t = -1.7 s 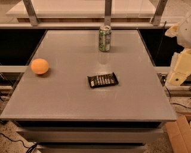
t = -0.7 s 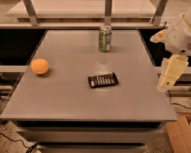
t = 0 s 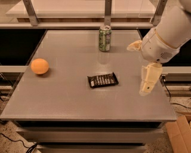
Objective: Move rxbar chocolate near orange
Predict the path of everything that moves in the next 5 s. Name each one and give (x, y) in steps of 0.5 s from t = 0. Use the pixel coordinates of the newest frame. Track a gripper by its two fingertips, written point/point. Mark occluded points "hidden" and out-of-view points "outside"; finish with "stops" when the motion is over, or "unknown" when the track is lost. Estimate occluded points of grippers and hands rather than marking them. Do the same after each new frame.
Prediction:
black chocolate rxbar: (103, 80) (103, 80) (103, 80) (103, 80) (103, 80) (103, 80) (105, 82) (107, 83) (108, 82) (109, 81) (108, 80)
robot gripper: (127, 49)/(143, 94) (115, 54)/(132, 96) (106, 58)/(124, 97) (99, 61)/(119, 98) (94, 64)/(115, 99) (93, 69)/(111, 98) (94, 75)/(108, 94) (97, 80)/(104, 90) (97, 78)/(105, 89) (98, 76)/(106, 88) (98, 75)/(106, 86)

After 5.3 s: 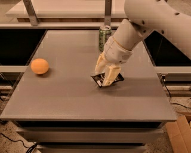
black chocolate rxbar: (107, 79) (97, 76) (82, 71) (68, 66) (63, 67) (58, 68) (55, 69) (54, 69) (53, 68) (50, 68) (51, 72)
robot gripper: (97, 74)/(105, 85) (86, 71)/(95, 82) (71, 66)/(81, 76) (56, 61)/(67, 71) (51, 63)/(62, 72) (47, 64)/(58, 73) (44, 66)/(54, 74) (43, 66)/(54, 74) (42, 65)/(53, 74) (39, 61)/(51, 71) (33, 51)/(59, 71)

